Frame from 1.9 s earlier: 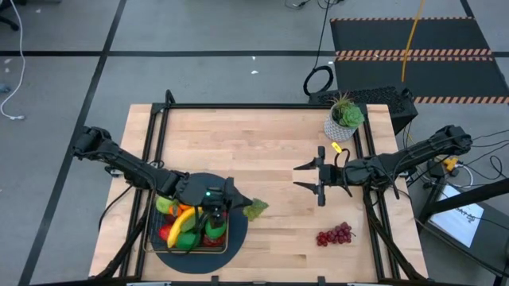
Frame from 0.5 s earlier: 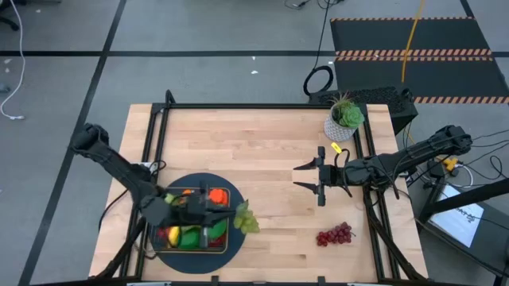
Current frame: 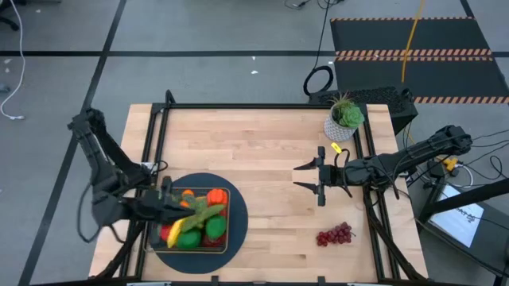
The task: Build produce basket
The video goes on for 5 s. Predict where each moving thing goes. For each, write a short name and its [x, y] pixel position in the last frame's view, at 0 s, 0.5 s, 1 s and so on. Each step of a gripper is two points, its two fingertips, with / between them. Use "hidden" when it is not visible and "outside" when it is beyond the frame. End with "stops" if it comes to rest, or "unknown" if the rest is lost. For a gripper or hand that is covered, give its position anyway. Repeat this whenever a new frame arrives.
green grape bunch: [194, 214] [182, 232] [177, 238] [169, 234] [172, 229] [180, 227] stops
robot's left gripper: [197, 213]/[197, 213] [173, 230]/[173, 230] [158, 236]/[158, 236] [149, 234]/[149, 234] [164, 227]/[163, 228] [185, 206]/[184, 214] [200, 189]/[200, 200] [215, 183]/[217, 194] [222, 187]/[223, 197] stops
robot's right gripper: [293, 182]/[294, 170] [294, 182]/[294, 170] [294, 182]/[294, 170] [294, 182]/[294, 170] [294, 182]/[294, 170] [296, 191]/[296, 179] [310, 216]/[309, 204] [339, 239]/[338, 229] [360, 241]/[361, 232] [358, 242]/[360, 232] [353, 236]/[354, 232]

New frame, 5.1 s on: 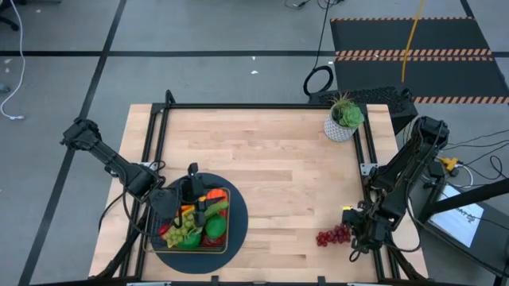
red grape bunch: [335, 235] [320, 239] [301, 234] [285, 217] [283, 209] [280, 204] [275, 198] [257, 202] [226, 220] [212, 234] [209, 236]
robot's left gripper: [224, 186]/[225, 197] [223, 187]/[225, 198] [220, 192]/[221, 203] [213, 196]/[213, 207] [213, 195]/[213, 206] [213, 195]/[213, 206] [213, 194]/[213, 205] [213, 190]/[214, 201] [206, 170]/[211, 180] [204, 166]/[210, 175] [205, 161]/[211, 171]
robot's right gripper: [354, 235]/[355, 233] [338, 237]/[338, 237] [308, 232]/[308, 232] [293, 213]/[293, 213] [290, 206]/[290, 206] [287, 198]/[287, 198] [288, 194]/[288, 194] [263, 193]/[263, 193] [228, 216]/[228, 215] [214, 222]/[214, 222] [209, 229]/[209, 229]

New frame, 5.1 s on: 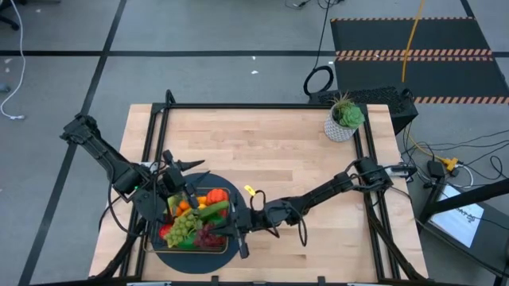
red grape bunch: [208, 236] [204, 226] stops
robot's left gripper: [205, 161]/[211, 171] [206, 162]/[211, 172] [206, 165]/[211, 175] [203, 172]/[204, 175] [220, 186]/[220, 186] [220, 179]/[220, 179] [207, 177]/[207, 178] [205, 178]/[205, 178] stops
robot's right gripper: [209, 229]/[209, 229] [207, 211]/[207, 211] [222, 207]/[222, 198] [279, 205]/[279, 202] [305, 200]/[305, 200] [306, 197]/[306, 197] [308, 192]/[308, 192] [310, 187]/[310, 187] [311, 178]/[311, 178] [310, 177]/[310, 177] [318, 176]/[318, 176]

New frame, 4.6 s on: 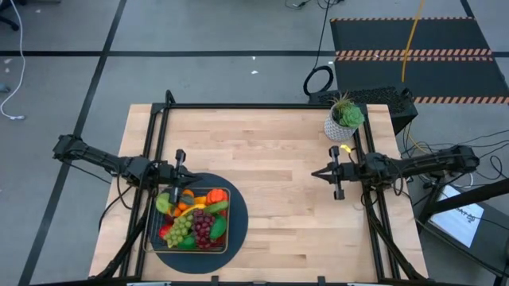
robot's left gripper: [203, 179]/[203, 180] [203, 179]/[203, 180] [200, 176]/[200, 176] [199, 176]/[199, 176] [200, 169]/[200, 169] stops

